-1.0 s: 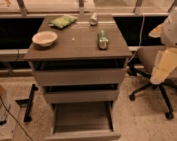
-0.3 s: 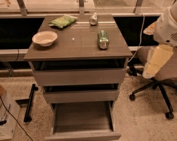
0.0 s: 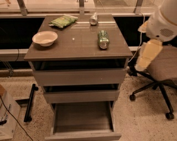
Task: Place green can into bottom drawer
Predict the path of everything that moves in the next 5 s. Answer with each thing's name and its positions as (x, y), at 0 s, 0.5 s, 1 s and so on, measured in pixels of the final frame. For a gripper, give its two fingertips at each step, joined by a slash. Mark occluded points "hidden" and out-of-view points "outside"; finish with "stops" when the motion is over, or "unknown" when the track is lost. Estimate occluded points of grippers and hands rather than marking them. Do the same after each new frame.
green soda can: (103, 39) (103, 39) (103, 39) (103, 39) (103, 39) (103, 39) (103, 39) (102, 38) (100, 36) (99, 39) (98, 53)
robot gripper: (139, 69)/(139, 30) (133, 68)/(137, 29) (117, 65)/(128, 31) (107, 59)/(120, 30) (100, 53)/(115, 30) (95, 47)/(111, 30) (96, 45)/(109, 32) (97, 43)/(106, 34) (100, 42)/(105, 34) (102, 47)/(106, 35) (103, 62)/(105, 47)

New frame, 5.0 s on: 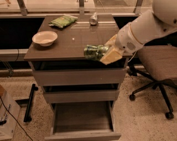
green soda can: (98, 53) (95, 77) (93, 90) (92, 98) (92, 107) (93, 112) (94, 118) (93, 119) (91, 120) (91, 122) (90, 123)
robot gripper: (103, 62)/(105, 47) (101, 86)/(100, 70) (100, 98)/(98, 83) (98, 105)/(97, 91) (97, 114)/(97, 100) (97, 119)/(98, 107) (98, 125)/(99, 113) (96, 126)/(97, 114) (94, 126)/(95, 116) (93, 128)/(94, 118) (92, 128)/(94, 119)

